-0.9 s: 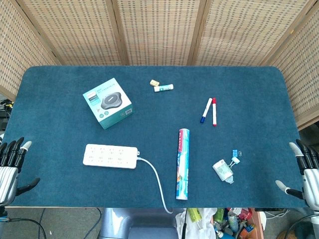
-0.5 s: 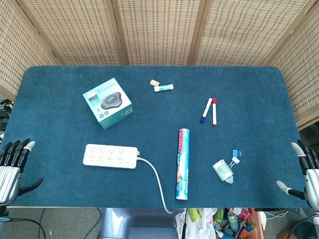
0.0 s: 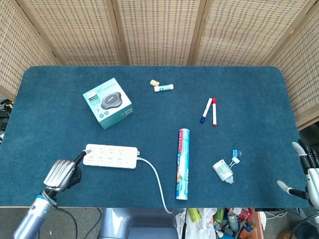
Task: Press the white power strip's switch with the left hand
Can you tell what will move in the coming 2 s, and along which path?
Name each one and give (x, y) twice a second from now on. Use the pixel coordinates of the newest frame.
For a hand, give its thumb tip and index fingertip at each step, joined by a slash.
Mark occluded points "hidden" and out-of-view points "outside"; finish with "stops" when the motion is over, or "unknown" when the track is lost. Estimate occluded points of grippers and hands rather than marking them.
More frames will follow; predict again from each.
left robot hand: (78, 169)/(91, 151) (109, 166)/(120, 154) (115, 167)/(125, 157) (117, 167)/(127, 157) (114, 164)/(124, 153)

